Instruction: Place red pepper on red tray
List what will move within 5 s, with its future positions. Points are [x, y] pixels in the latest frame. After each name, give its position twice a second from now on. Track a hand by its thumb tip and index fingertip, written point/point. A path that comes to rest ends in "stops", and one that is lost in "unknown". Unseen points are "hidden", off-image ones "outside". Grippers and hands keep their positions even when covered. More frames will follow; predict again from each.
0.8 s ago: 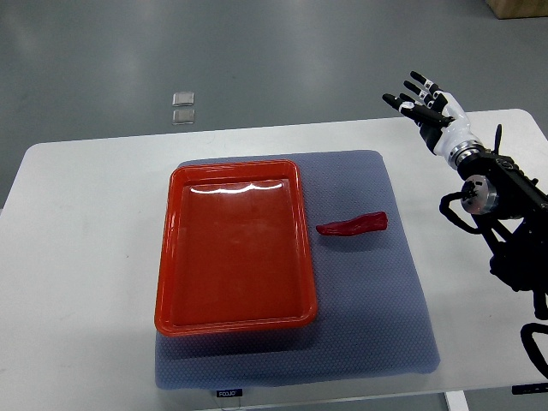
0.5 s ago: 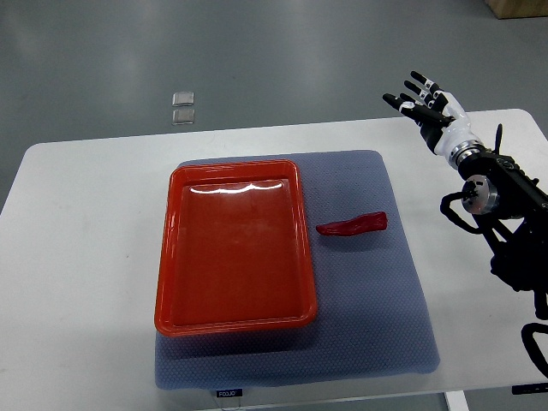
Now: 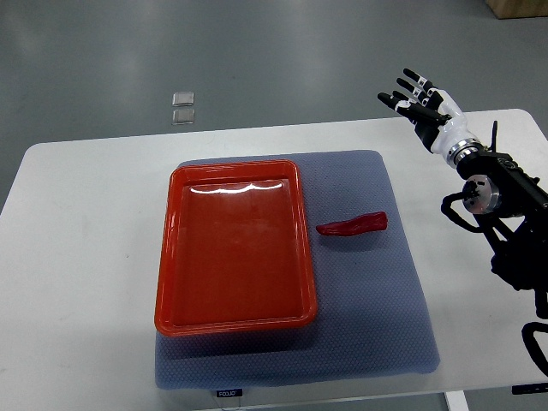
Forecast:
red pepper: [353, 225] [353, 225] [353, 225] [353, 225] [353, 225] [353, 225] [355, 214] [332, 190] [261, 193] [210, 238] [218, 244]
white and black robot hand: [379, 96]/[405, 71] [383, 95]/[407, 69] [381, 151]/[379, 110] [379, 206]/[350, 151] [372, 228]/[337, 187] [374, 238]/[340, 207] [374, 223]/[349, 201] [349, 198]/[331, 181] [278, 199]/[259, 182] [231, 239]/[208, 225] [270, 197]/[251, 159]

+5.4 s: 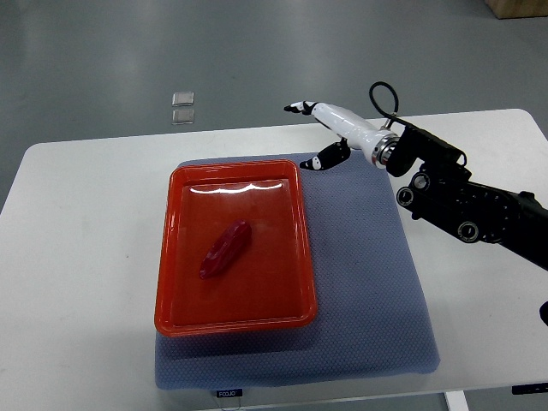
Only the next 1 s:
white and black robot hand: [301, 165]/[285, 109] [352, 107]/[375, 65] [369, 107]/[397, 79]

